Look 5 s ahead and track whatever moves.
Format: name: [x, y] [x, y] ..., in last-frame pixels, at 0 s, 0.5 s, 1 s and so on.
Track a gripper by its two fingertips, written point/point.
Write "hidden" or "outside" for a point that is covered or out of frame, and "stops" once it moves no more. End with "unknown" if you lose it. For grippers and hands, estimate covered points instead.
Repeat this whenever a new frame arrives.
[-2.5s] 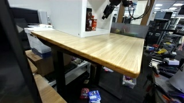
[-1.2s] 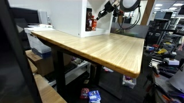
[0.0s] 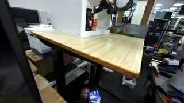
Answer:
red and white plastic tub: [90, 22] [90, 22] [90, 22] [90, 22] [90, 22] [89, 22] [89, 22] [90, 21] [91, 21] [94, 22] [97, 24]
gripper: [92, 14]/[92, 14] [90, 13]/[90, 13] [88, 13]/[88, 13] [89, 14]/[89, 14] [89, 15]/[89, 15] [90, 15]/[90, 15] [91, 15]/[91, 15] [92, 15]/[92, 15] [95, 16]/[95, 16] [98, 18]/[98, 18] [102, 17]/[102, 17]

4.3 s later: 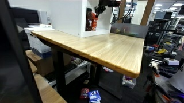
red and white plastic tub: [92, 20] [96, 23] [97, 24] [98, 24] [98, 24] [97, 24] [97, 24] [97, 24] [97, 24] [98, 24] [99, 24]
gripper: [96, 17]/[96, 17] [100, 17]/[100, 17] [104, 19]/[104, 19] [105, 19]/[103, 19] [104, 17]/[100, 17] [102, 19]/[97, 19] [99, 21]/[94, 22] [98, 23]/[92, 23] [98, 23]/[94, 23] [99, 22]/[97, 22] [101, 23]/[101, 23]

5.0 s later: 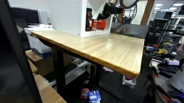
red and white plastic tub: [99, 24] [99, 24] [102, 25] [105, 26] [108, 27] [112, 29] [114, 30] [118, 32] stops
gripper: [101, 23]/[101, 23] [103, 23]/[103, 23] [106, 23]/[106, 23] [109, 24]/[109, 24] [113, 26]/[113, 26] [117, 28]/[117, 28] [121, 28]/[121, 28] [125, 29]/[125, 29] [123, 23]/[122, 24] [119, 22]/[117, 23] [117, 25]/[114, 28]

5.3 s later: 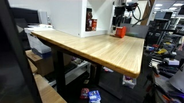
red and white plastic tub: [118, 32] [118, 32] [118, 31] [119, 31] [119, 31] [123, 28] [129, 28] [135, 29] [137, 30] [137, 31] [132, 32]
gripper: [118, 27]/[114, 30] [121, 29]/[117, 32] [123, 29]/[119, 32] [124, 30]/[120, 33] [125, 30]/[123, 33] [129, 26]/[129, 27] [133, 24]/[134, 25] [137, 25]/[140, 26] [139, 26]/[142, 27] [138, 26]/[142, 28] [130, 26]/[133, 29]

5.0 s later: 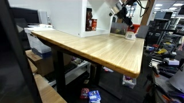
gripper: [130, 26]/[133, 29] [123, 26]/[125, 29] [120, 26]/[121, 29] [118, 25]/[119, 28] [122, 21]/[122, 23] [122, 20]/[122, 22] [127, 19]/[127, 21] [130, 21]/[132, 23] [134, 21]/[136, 23] [137, 23]/[140, 24] [140, 25]/[142, 26]

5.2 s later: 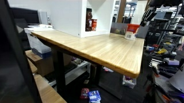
gripper: [141, 26]/[142, 26] [141, 26]/[141, 26] [140, 26]/[141, 26] [141, 26]/[141, 26] [142, 26]/[142, 26] [143, 26]/[143, 26] [142, 23]/[142, 23] [145, 27]/[145, 27] [143, 34]/[143, 34] [137, 35]/[137, 35] [133, 35]/[133, 35]

